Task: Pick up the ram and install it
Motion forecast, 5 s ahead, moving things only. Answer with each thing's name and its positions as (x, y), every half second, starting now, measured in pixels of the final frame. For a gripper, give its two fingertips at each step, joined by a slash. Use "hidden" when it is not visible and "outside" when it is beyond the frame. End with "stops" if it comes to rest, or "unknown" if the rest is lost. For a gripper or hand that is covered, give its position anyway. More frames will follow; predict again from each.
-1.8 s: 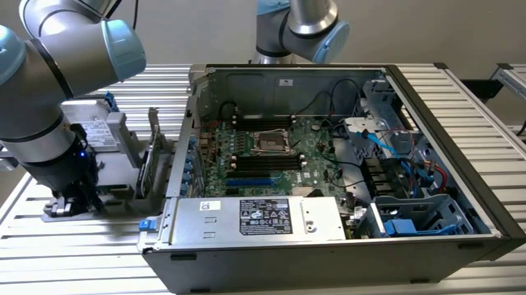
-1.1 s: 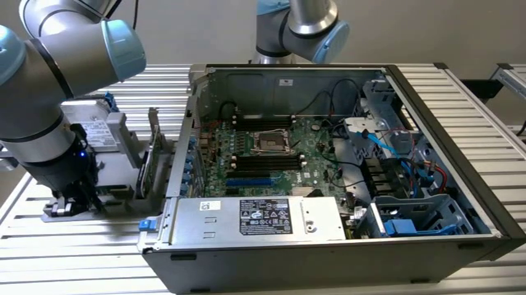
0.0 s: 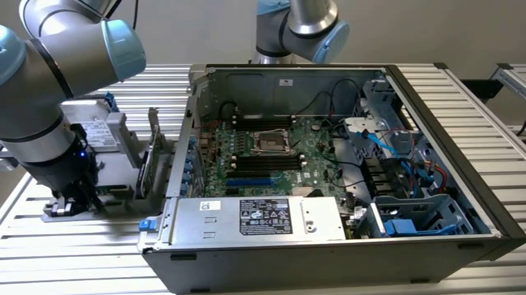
green RAM stick: (88, 205) (87, 204) (87, 203) (86, 202) (84, 198) (81, 195) (78, 192) (75, 188) (75, 182) (76, 174) (78, 166)
gripper: (94, 207)/(93, 208) (93, 206)/(92, 208) (92, 205)/(92, 207) (91, 203)/(90, 205) (90, 202)/(89, 204) (88, 200)/(88, 202) (86, 197)/(85, 198) (82, 191)/(81, 192) (80, 183)/(80, 185) (84, 175)/(83, 177) (89, 166)/(88, 168)

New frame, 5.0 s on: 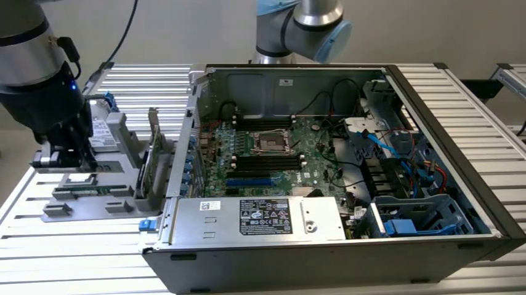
green RAM stick: (78, 166) (85, 158) (92, 151) (100, 143) (112, 137) (123, 131) (135, 126) (150, 123) (167, 122) (185, 122) (203, 123)
gripper: (89, 166)/(88, 168) (94, 156)/(93, 158) (102, 147)/(101, 149) (113, 142)/(112, 144) (125, 136)/(124, 138) (136, 130)/(136, 132) (149, 125)/(149, 126) (164, 122)/(164, 124) (181, 122)/(181, 124) (197, 122)/(197, 124) (214, 124)/(214, 125)

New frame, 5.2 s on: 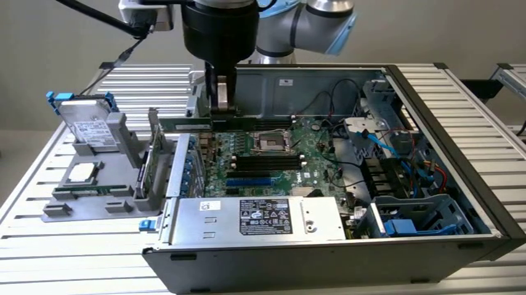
green RAM stick: (210, 124) (228, 125) (245, 126) (259, 126) (270, 127) (280, 127) (282, 128) (282, 128) (280, 128) (278, 130) (275, 132)
gripper: (220, 124)/(220, 126) (236, 126)/(236, 127) (250, 126)/(251, 128) (263, 126)/(263, 127) (274, 126)/(275, 128) (282, 128)/(283, 129) (285, 128)/(286, 130) (284, 127)/(284, 129) (283, 128)/(283, 129) (282, 129)/(283, 131) (280, 132)/(280, 133)

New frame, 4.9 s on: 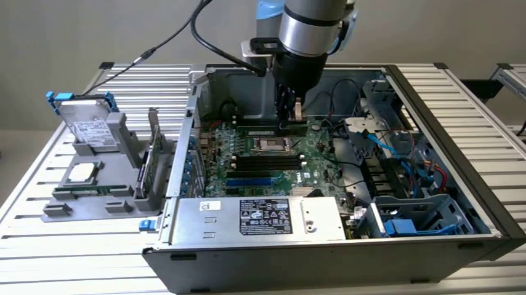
green RAM stick: (275, 132) (273, 133) (271, 135) (270, 137) (269, 140) (269, 143) (269, 147) (268, 149) (268, 152) stops
gripper: (280, 131)/(281, 132) (277, 133)/(277, 135) (275, 135)/(276, 137) (276, 137)/(276, 139) (276, 140)/(277, 142) (276, 143)/(276, 145) (276, 147)/(276, 148) (275, 150)/(276, 151) stops

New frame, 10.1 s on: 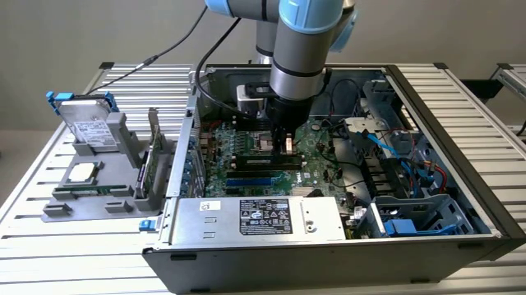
gripper: (276, 160)/(276, 162) (276, 161)/(276, 162) (276, 161)/(276, 163) (276, 161)/(276, 163) (275, 160)/(276, 164) (275, 155)/(277, 166) (275, 147)/(278, 160) (275, 145)/(278, 157) (277, 150)/(277, 152) stops

